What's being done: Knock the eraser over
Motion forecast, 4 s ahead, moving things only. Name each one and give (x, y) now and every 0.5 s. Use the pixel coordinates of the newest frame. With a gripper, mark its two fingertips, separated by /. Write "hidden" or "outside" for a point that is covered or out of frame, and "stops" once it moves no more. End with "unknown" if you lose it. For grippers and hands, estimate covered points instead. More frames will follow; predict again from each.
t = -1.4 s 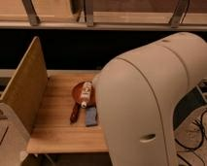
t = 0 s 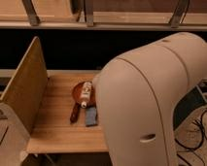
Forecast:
robot's right gripper: (107, 115)/(126, 105) (107, 115)/(126, 105) (102, 115)/(122, 105) (109, 101)/(120, 97) (112, 99)/(121, 94) (115, 85)/(124, 80) (113, 91)/(122, 88) (114, 89)/(123, 86) (108, 86)/(115, 82)

